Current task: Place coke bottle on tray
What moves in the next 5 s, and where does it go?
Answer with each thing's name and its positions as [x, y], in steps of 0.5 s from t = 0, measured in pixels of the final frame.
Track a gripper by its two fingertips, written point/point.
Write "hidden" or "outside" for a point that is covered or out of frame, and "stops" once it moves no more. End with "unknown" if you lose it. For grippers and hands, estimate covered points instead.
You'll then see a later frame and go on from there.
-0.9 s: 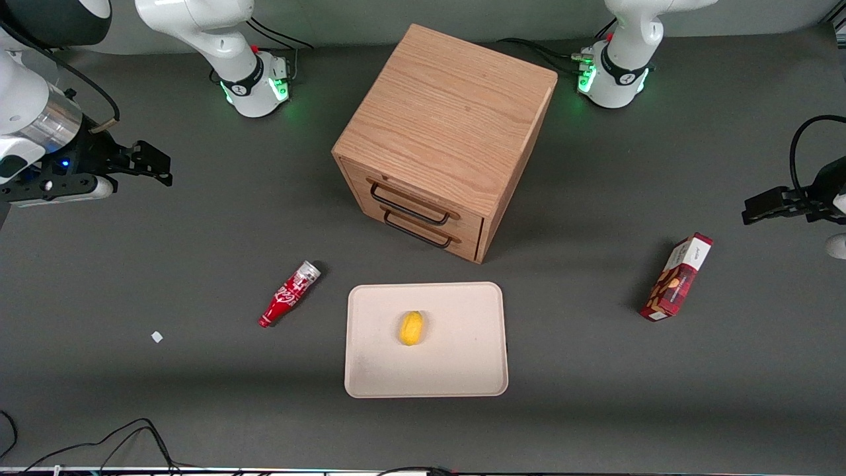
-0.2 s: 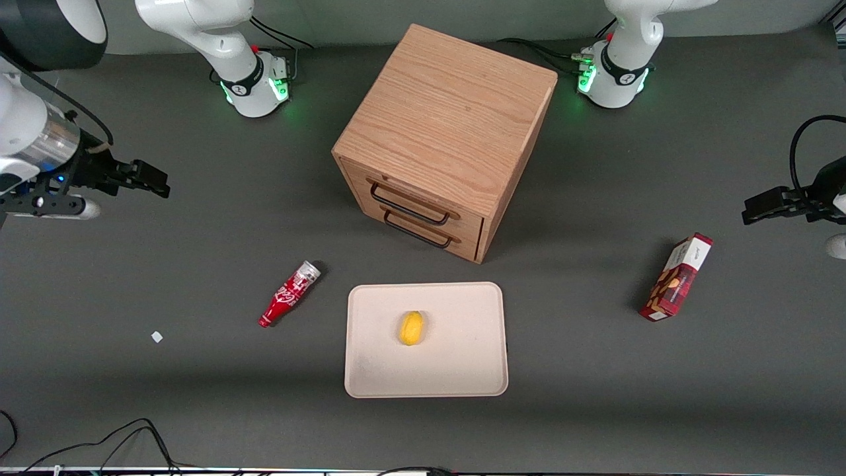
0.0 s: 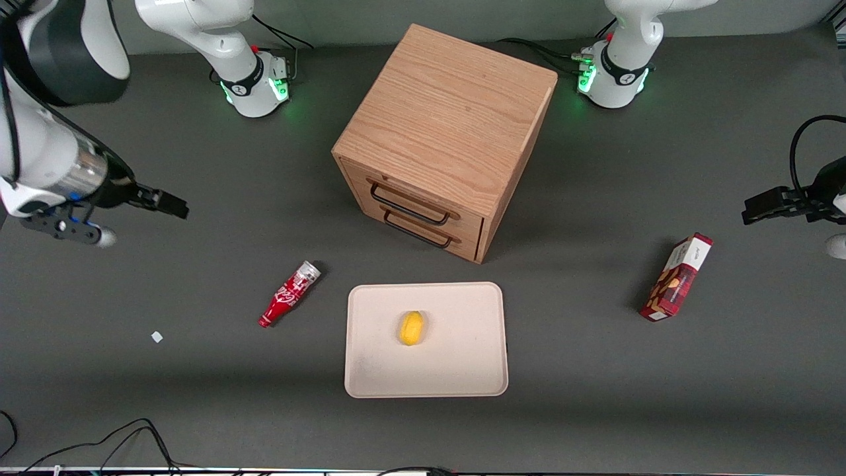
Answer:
red coke bottle: [291, 292] [291, 292] [291, 292] [291, 292] [291, 292] [291, 292] [291, 292] [261, 273] [223, 250] [231, 259] [276, 294]
gripper: [142, 202]/[184, 213] [210, 247]/[243, 266] [266, 273]/[294, 294] [278, 279]/[303, 300] [283, 282]/[306, 302] [283, 282]/[306, 302] [289, 287]/[302, 299] [279, 286]/[293, 298] [233, 249]/[252, 262] [203, 235]/[225, 248] [265, 279]/[288, 288]

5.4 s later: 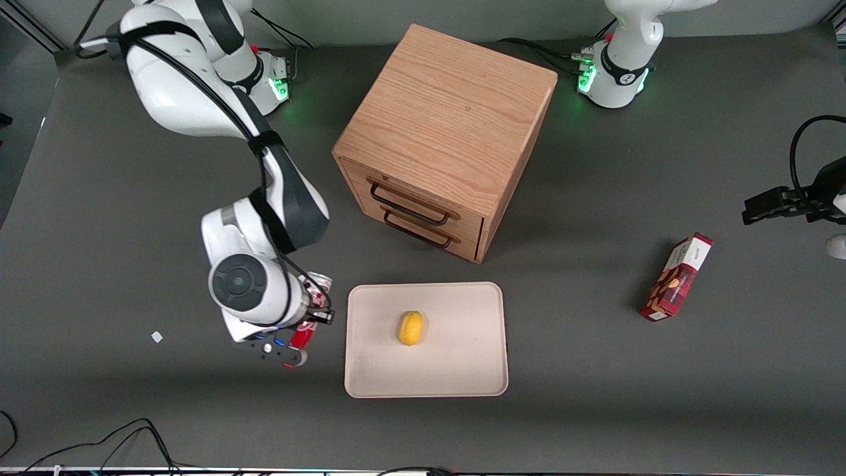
red coke bottle: [308, 319] [338, 336] [354, 342] stops
gripper: [299, 310]/[321, 317] [332, 334]/[354, 334] [346, 339]/[367, 337] [349, 343]/[369, 341] [341, 344]/[377, 342] [341, 345]/[377, 342] [334, 340]/[371, 338] [293, 302]/[335, 303] [215, 241]/[259, 242] [177, 216]/[223, 214] [134, 188]/[181, 183]

